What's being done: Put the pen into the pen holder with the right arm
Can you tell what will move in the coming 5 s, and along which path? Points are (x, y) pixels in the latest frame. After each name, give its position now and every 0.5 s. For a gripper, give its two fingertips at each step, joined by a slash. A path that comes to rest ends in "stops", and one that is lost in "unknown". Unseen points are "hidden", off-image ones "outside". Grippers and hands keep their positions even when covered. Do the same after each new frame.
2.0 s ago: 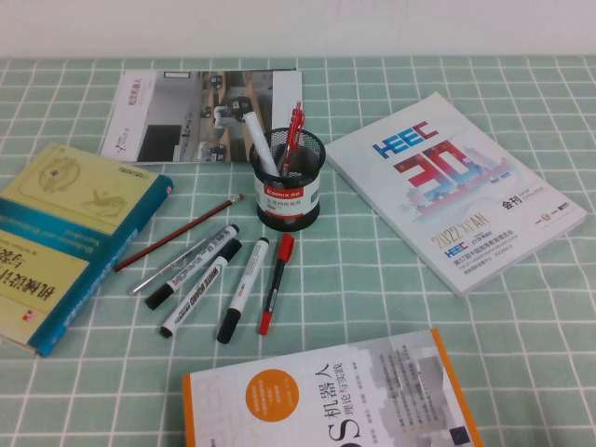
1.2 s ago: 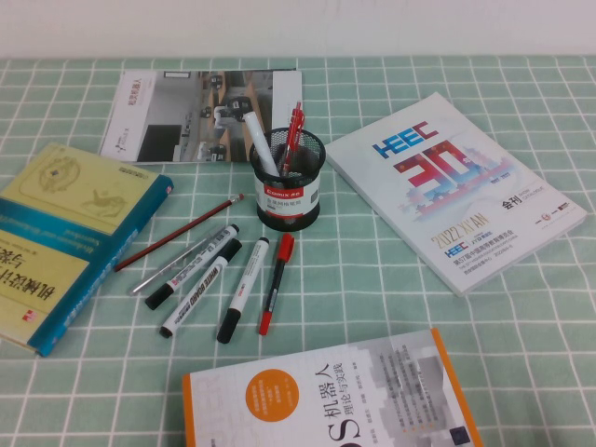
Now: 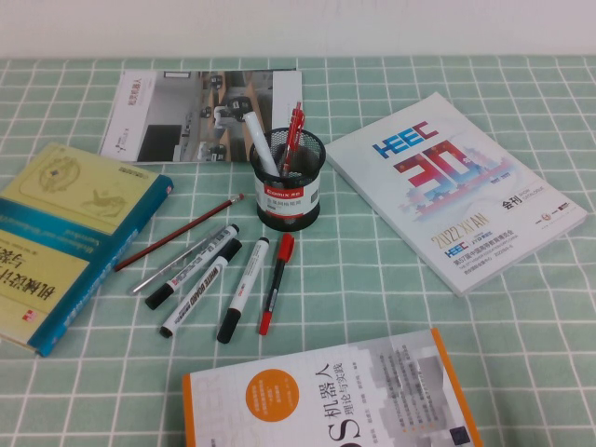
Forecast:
red and black marker pen: (277, 283) (277, 283) (277, 283) (277, 283) (277, 283) (277, 283) (277, 283) (291, 283) (284, 269) (238, 243) (220, 146)
robot's right gripper: outside outside outside (529, 311)/(529, 311) (356, 286)/(356, 286) (277, 274)/(292, 274) (270, 279)/(293, 280) (285, 282)/(292, 282) (282, 259)/(290, 258) (236, 253)/(243, 251) (211, 140)/(219, 137)

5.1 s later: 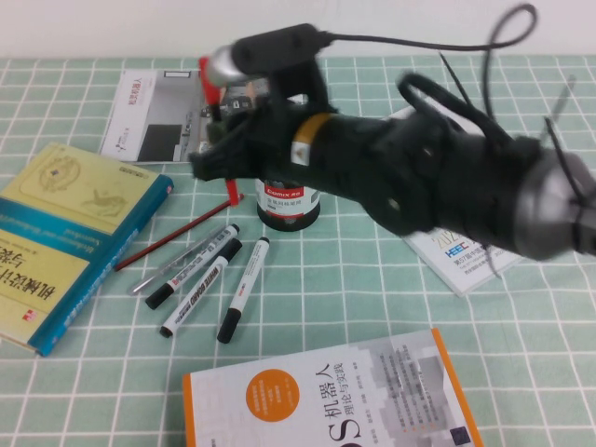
red and black marker pen: (218, 131) (248, 125) (274, 126) (297, 129) (300, 142) (303, 155) stops
robot's right gripper: (217, 128)/(225, 126) (283, 79)/(290, 78) (292, 108)/(299, 106) (294, 127)/(301, 126) (291, 128)/(319, 124) (355, 113)/(357, 112) (503, 243)/(503, 243) (580, 314)/(580, 314) outside outside outside

